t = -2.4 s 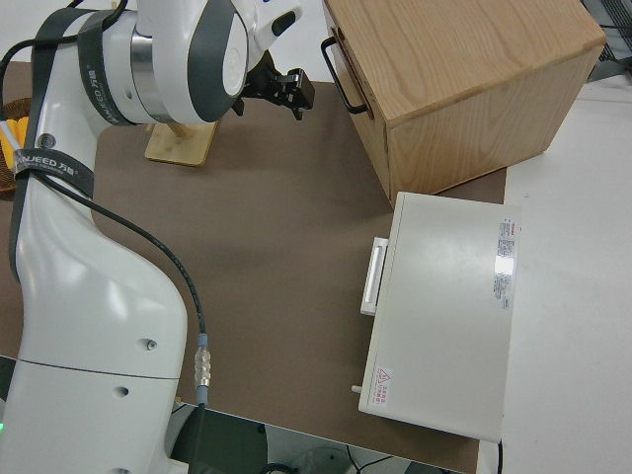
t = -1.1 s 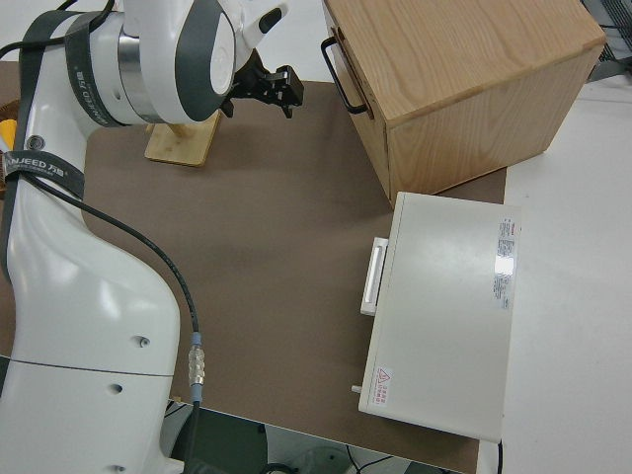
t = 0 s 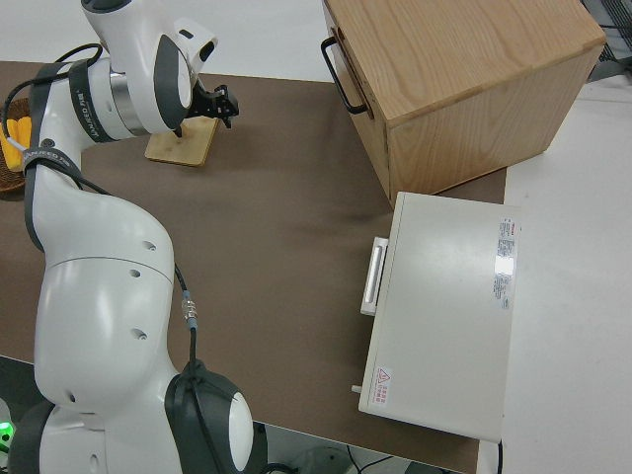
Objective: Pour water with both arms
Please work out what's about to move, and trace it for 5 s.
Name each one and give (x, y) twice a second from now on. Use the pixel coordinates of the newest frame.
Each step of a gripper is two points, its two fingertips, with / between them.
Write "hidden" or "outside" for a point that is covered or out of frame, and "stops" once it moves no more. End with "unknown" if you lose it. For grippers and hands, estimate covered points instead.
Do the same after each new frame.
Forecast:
robot's right gripper: (231, 125)/(186, 133) (218, 124)/(175, 134) (207, 123)/(167, 135) (215, 107)/(178, 123) (210, 99)/(180, 112) (195, 99)/(188, 102) (191, 97)/(190, 98) (191, 97)/(190, 98) (195, 95)/(183, 100) (191, 95)/(189, 95) (196, 93)/(194, 94)

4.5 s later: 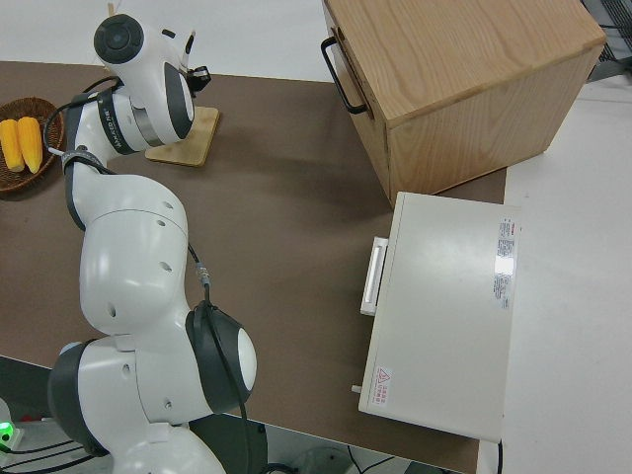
pink mug: hidden hidden hidden hidden hidden hidden (222, 146) (174, 176) (135, 194) (108, 199) (97, 199)
robot's right gripper: (191, 94)/(189, 95) (196, 93)/(194, 94) (207, 88)/(205, 89) (225, 79)/(223, 79) (260, 68)/(258, 68) (271, 108)/(269, 109) (249, 149)/(247, 149) (187, 185)/(184, 185) (141, 200)/(139, 199) (112, 207)/(110, 206) (82, 207)/(80, 205)

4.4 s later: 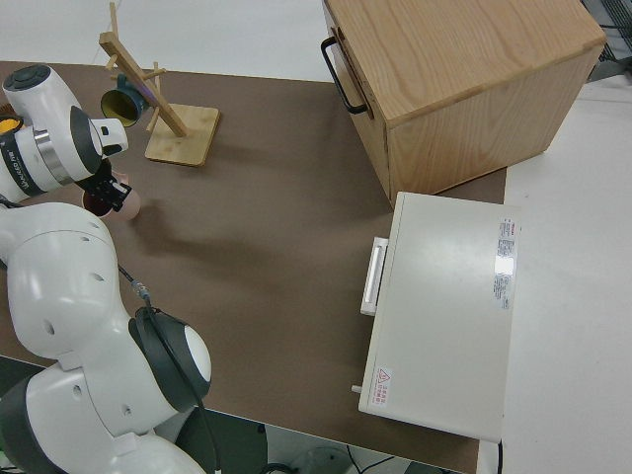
pink mug: (111, 199) (100, 199) (89, 199) (80, 199) stops
white and clear water bottle: hidden hidden hidden hidden hidden hidden hidden (4, 217) (13, 216) (23, 215) (32, 214)
robot's left gripper: outside outside outside outside outside outside outside (1, 217)/outside (18, 227)/(0, 221) (32, 228)/(14, 221) (44, 226)/(25, 220)
robot's right gripper: (118, 208)/(116, 208) (86, 205)/(84, 204) (76, 212)/(74, 211) (81, 214)/(63, 201) (88, 208)/(58, 186) (98, 187)/(67, 163) (146, 169)/(113, 147) (197, 160)/(160, 143) (245, 151)/(205, 139) (286, 144)/(243, 137) (318, 141)/(272, 136)

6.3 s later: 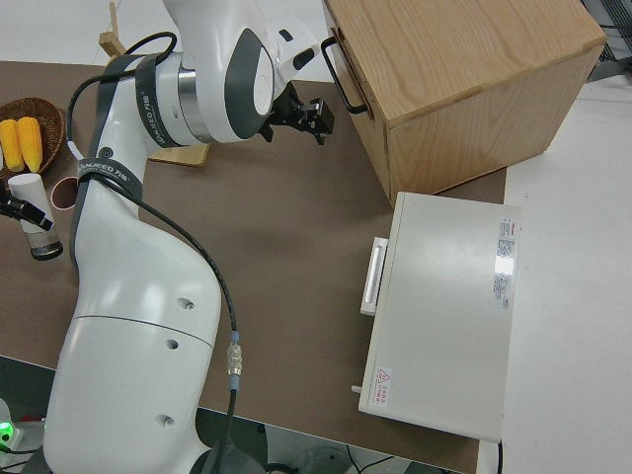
robot's right gripper: (321, 140)/(273, 138) (318, 134)/(269, 133) (317, 133)/(267, 133) (315, 133)/(263, 131) (320, 133)/(266, 130) (311, 136)/(255, 134) (315, 136)/(257, 130) (305, 135)/(247, 131) stops

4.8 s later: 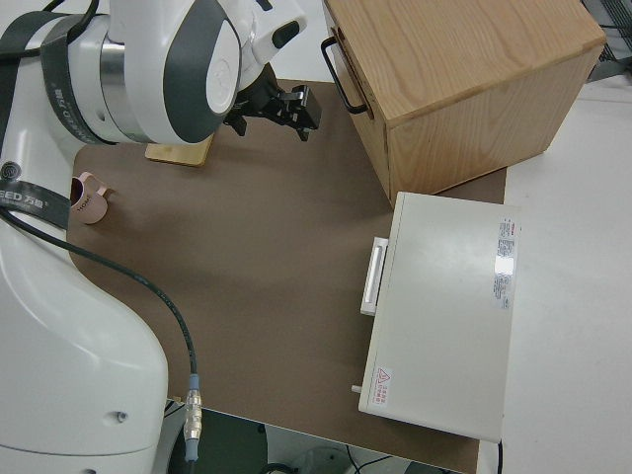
robot's left gripper: (39, 231)/(20, 226) (40, 229)/(20, 223) (31, 229)/(11, 223) (32, 230)/(12, 224) (30, 228)/(10, 223) (26, 227)/(7, 221) (28, 231)/(8, 225) (35, 229)/(16, 224) (42, 229)/(23, 226) (44, 229)/(24, 226) (30, 216)/(8, 215)

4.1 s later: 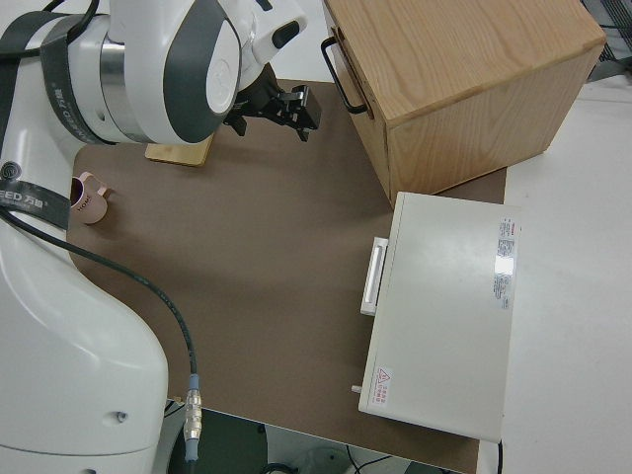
robot's left gripper: (45, 228)/(25, 225) (42, 228)/(21, 226) (26, 208)/(5, 208) (15, 181)/outside outside outside outside outside outside outside outside

